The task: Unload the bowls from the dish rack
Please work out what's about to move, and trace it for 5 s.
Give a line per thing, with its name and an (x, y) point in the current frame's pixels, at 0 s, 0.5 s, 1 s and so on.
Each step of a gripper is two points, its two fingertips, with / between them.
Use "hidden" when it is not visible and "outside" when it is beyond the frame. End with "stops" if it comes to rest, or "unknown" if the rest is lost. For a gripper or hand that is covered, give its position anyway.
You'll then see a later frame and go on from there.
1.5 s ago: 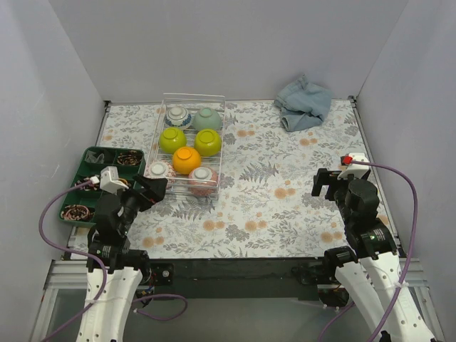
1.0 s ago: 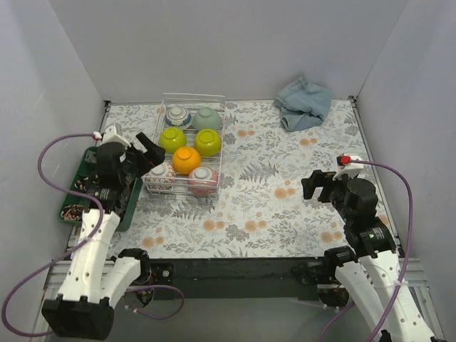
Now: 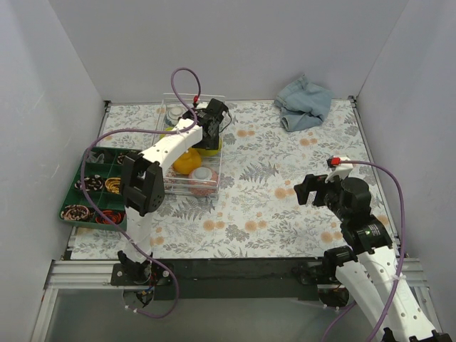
robot's left gripper: (180, 146)/(204, 148) (181, 153)/(204, 157) (180, 154)/(202, 159) (180, 155)/(201, 162) (180, 153)/(199, 159) (180, 152)/(198, 156) (182, 150)/(205, 151) (166, 156)/(188, 145) (178, 160)/(199, 149) (185, 153)/(207, 143) (177, 143)/(200, 136)
robot's right gripper: (295, 186)/(319, 182) (296, 187)/(320, 183) (296, 190)/(320, 187) (296, 190)/(320, 187) (296, 191)/(320, 188) (296, 190)/(320, 187) (296, 190)/(320, 187) (293, 193)/(315, 188) (290, 195)/(312, 189) (289, 196)/(310, 190) (288, 197)/(308, 192)

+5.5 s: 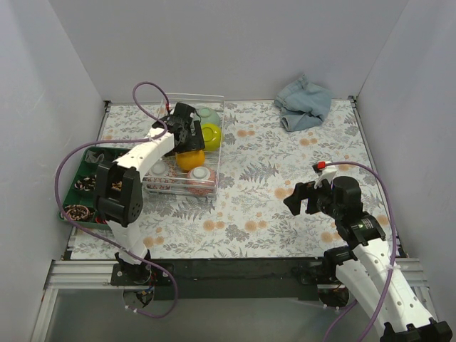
orange bowl: (190, 157) (187, 160) (186, 158) (189, 149) (196, 130) (205, 140) (210, 147) (247, 145) (308, 152) (324, 153) (324, 153)
robot's left gripper: (175, 154)/(198, 149) (178, 154)/(190, 152) (177, 154)/(190, 151) (177, 146)/(190, 143) (181, 128)/(193, 123) (190, 142)/(201, 136) (194, 143)/(198, 140) (164, 155)/(186, 148) (155, 181)/(178, 175) (154, 182)/(178, 177) (159, 177)/(182, 171)
robot's right gripper: (285, 200)/(305, 194) (282, 201)/(301, 194) (271, 193)/(287, 187) (243, 163)/(255, 158) (219, 148)/(226, 146) (208, 145)/(209, 143) (208, 150)/(208, 150) (240, 143)/(241, 143) (301, 158)/(302, 157) (313, 160)/(316, 159) (303, 159)/(322, 153)

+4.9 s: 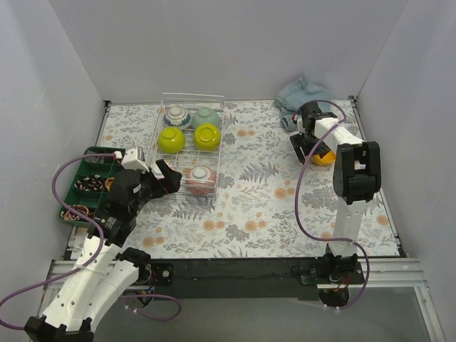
lime green bowl: (207, 137) (207, 137) (207, 137) (207, 137) (207, 135) (206, 133) (206, 133) (203, 134) (196, 131) (203, 143) (214, 166)
robot's left gripper: (157, 179)/(180, 173) (172, 165)/(194, 156) (182, 150)/(200, 139) (187, 145)/(203, 134) (194, 143)/(209, 132) (196, 142)/(208, 132) (194, 140)/(203, 132) (188, 137)/(199, 130) (180, 128)/(194, 128) (199, 128)/(212, 140) (205, 156)/(213, 174)
robot's right gripper: (304, 163)/(321, 157) (302, 143)/(326, 140) (287, 167)/(307, 161) (280, 173)/(298, 165) (279, 174)/(297, 165) (279, 174)/(296, 165) (279, 176)/(295, 167) (278, 177)/(294, 167) (274, 180)/(288, 170) (262, 175)/(273, 162) (239, 162)/(244, 146)

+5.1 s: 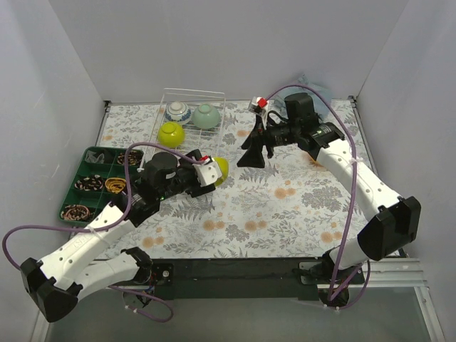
lime green bowl: (217, 171) (221, 181) (225, 182) (238, 182) (265, 170) (279, 159) (289, 150) stops
robot's left gripper: (205, 160)/(213, 178) (212, 170)/(217, 189) (216, 171)/(220, 190) (218, 175)/(222, 190) (206, 173)/(223, 197) (199, 189)/(222, 199) (197, 197)/(221, 201) (192, 189)/(219, 193) (173, 153)/(200, 155) (169, 132)/(193, 136) (170, 127)/(190, 135)
robot's right gripper: (237, 163)/(241, 147) (227, 176)/(224, 162) (225, 190)/(220, 181) (226, 192)/(226, 192) (251, 179)/(251, 179) (274, 152)/(274, 152) (277, 151)/(279, 151) (267, 158)/(287, 153) (277, 150)/(301, 145) (284, 171)/(308, 165) (283, 180)/(306, 173)

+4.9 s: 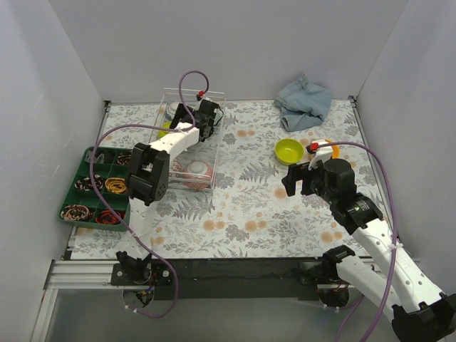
lime green bowl: (171, 135) (170, 134) (170, 133) (170, 133) hidden (191, 128) (207, 139) (224, 151) (228, 157) (258, 153) (288, 150)
robot's left gripper: (170, 126)/(190, 134) (167, 127)/(185, 136) (170, 128)/(183, 135) (170, 128)/(183, 134) (174, 124)/(190, 127) (183, 113)/(201, 110) (207, 132)/(221, 123) (220, 155)/(230, 143) (219, 161)/(227, 148) (191, 156)/(210, 145) (164, 169)/(188, 161)
robot's right gripper: (283, 179)/(306, 172) (283, 181)/(306, 174) (283, 183)/(306, 175) (283, 183)/(305, 175) (276, 187)/(295, 177) (261, 181)/(275, 168) (248, 163)/(260, 148) (229, 172)/(238, 157) (225, 171)/(225, 171) (246, 167)/(246, 167) (279, 148)/(279, 148)

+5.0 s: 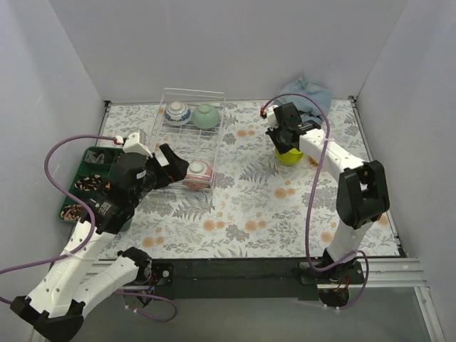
robot's left gripper: (163, 170)/(188, 162) (160, 177)/(184, 169) (165, 176)/(190, 169) (175, 162)/(201, 157) (185, 165)/(204, 162) (189, 164)/(201, 163) (186, 153)/(200, 152) (175, 148)/(195, 147) (158, 152)/(182, 153) (167, 161)/(192, 164) (168, 152)/(194, 156)
robot's right gripper: (281, 149)/(281, 148) (281, 153)/(284, 151) (271, 152)/(287, 145) (271, 157)/(289, 151) (274, 173)/(292, 166) (276, 175)/(294, 168) (277, 175)/(294, 167) (277, 178)/(295, 170) (277, 180)/(294, 173) (276, 182)/(293, 175) (275, 183)/(292, 176)

